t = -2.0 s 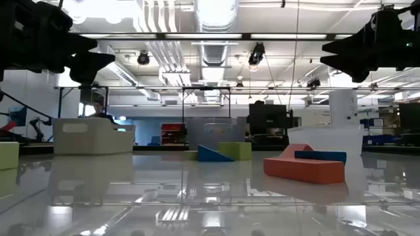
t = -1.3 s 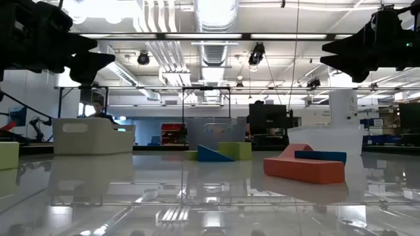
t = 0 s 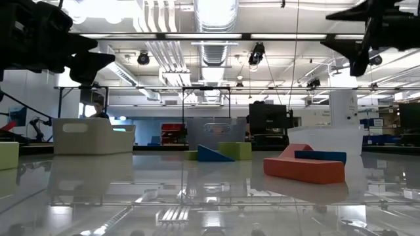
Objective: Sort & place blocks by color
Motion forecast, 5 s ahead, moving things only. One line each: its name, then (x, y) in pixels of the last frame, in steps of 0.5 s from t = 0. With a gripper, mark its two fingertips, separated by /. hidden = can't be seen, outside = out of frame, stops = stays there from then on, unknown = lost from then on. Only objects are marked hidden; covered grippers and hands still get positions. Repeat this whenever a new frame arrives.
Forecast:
green rectangular block: (235, 151) (235, 151) (235, 151) (235, 151) (235, 151) (235, 151) (235, 151) (235, 151) (235, 151) (236, 151) (240, 132)
robot's left gripper: (114, 69)/(99, 57) (119, 38)/(114, 16) (104, 5)/outside (131, 17)/outside (134, 51)/(137, 26) (140, 56)/(145, 31) (150, 63)/(154, 51) (149, 34)/(150, 23) (141, 27)/(142, 17) stops
robot's right gripper: (315, 31)/(314, 51) (287, 15)/(291, 33) (270, 38)/(280, 54) (269, 53)/(283, 64) (272, 81)/(287, 88) (268, 105)/(286, 110) (236, 95)/(254, 107) (226, 124)/(245, 131) (232, 146)/(248, 149) (238, 147)/(243, 148) (244, 134)/(246, 134)

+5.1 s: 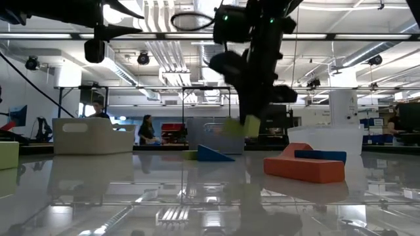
green rectangular block: (241, 127) (233, 83) (215, 97) (213, 112) (213, 126) (214, 137) (217, 143) stops
robot's left gripper: (142, 30)/(144, 20) (142, 28)/(144, 18) (142, 25)/(143, 15) (141, 22)/(142, 12) (141, 23)/(142, 13) (141, 23)/(142, 13) (141, 23)/(142, 13) (143, 22)/(144, 12) (148, 42)/(152, 31) (77, 7)/outside outside
robot's right gripper: (246, 119)/(247, 120) (237, 79)/(238, 80) (219, 97)/(220, 97) (215, 130)/(216, 130) (215, 132)/(217, 132) (216, 132)/(217, 132) (216, 132)/(220, 133) (225, 101)/(230, 103) (233, 43)/(236, 46) (235, 31)/(237, 34) (235, 33)/(237, 36)

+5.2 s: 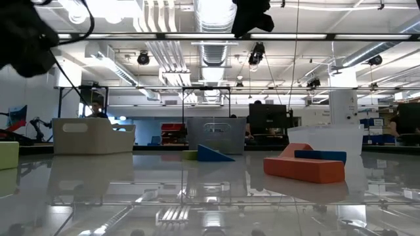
robot's left gripper: outside outside outside outside outside (84, 56)/(92, 45) outside outside outside outside outside
robot's right gripper: (235, 35)/(237, 38) (235, 36)/(237, 39) (236, 36)/(238, 39) (236, 37)/(238, 39) (238, 34)/(240, 37) (240, 5)/(241, 10) outside outside outside outside outside

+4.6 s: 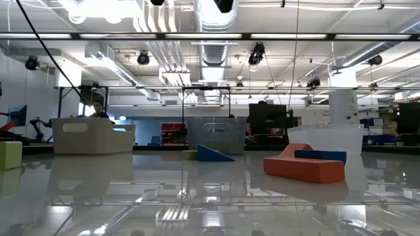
robot's left gripper: outside outside outside outside outside outside (158, 50)/(163, 33) (81, 59)/(85, 34) outside (16, 141)/outside (18, 146)/outside
robot's right gripper: outside outside (283, 91)/(288, 93) (318, 123)/(326, 122) (317, 131)/(327, 131) (307, 119)/(319, 119) (283, 84)/(294, 88) (279, 81)/(289, 84) (275, 80)/(285, 83) stops

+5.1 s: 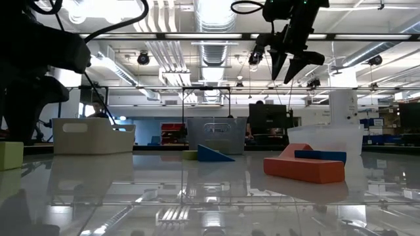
light green block: (10, 156) (10, 156) (11, 156) (43, 120) (83, 74) (125, 19) hidden hidden hidden hidden hidden
robot's left gripper: (18, 146)/outside (18, 139)/outside (13, 155)/outside (11, 151)/outside (89, 78)/(88, 67) (148, 13)/outside outside outside outside outside (175, 6)/outside
robot's right gripper: (275, 80)/(285, 83) (275, 80)/(285, 83) (275, 80)/(285, 83) (275, 80)/(285, 83) (243, 42)/(250, 49) outside outside outside outside outside (213, 33)/(217, 38)

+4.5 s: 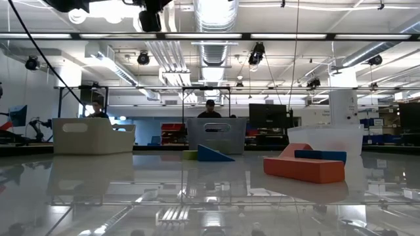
light green block: hidden hidden (224, 102) (221, 121) (220, 136) (220, 141) (220, 141) (220, 141) (220, 141) hidden hidden
robot's left gripper: outside (175, 6)/outside outside outside outside (156, 6)/outside (158, 14)/outside (160, 10)/outside (160, 9)/outside (163, 14)/outside (164, 16)/outside
robot's right gripper: outside (213, 33)/(217, 38) (219, 104)/(225, 106) (216, 126)/(222, 127) (213, 126)/(223, 128) (215, 76)/(222, 83) (220, 15)/(225, 28) (238, 33)/(238, 47) (224, 106)/(226, 113) (217, 142)/(221, 144) (218, 159)/(221, 159)

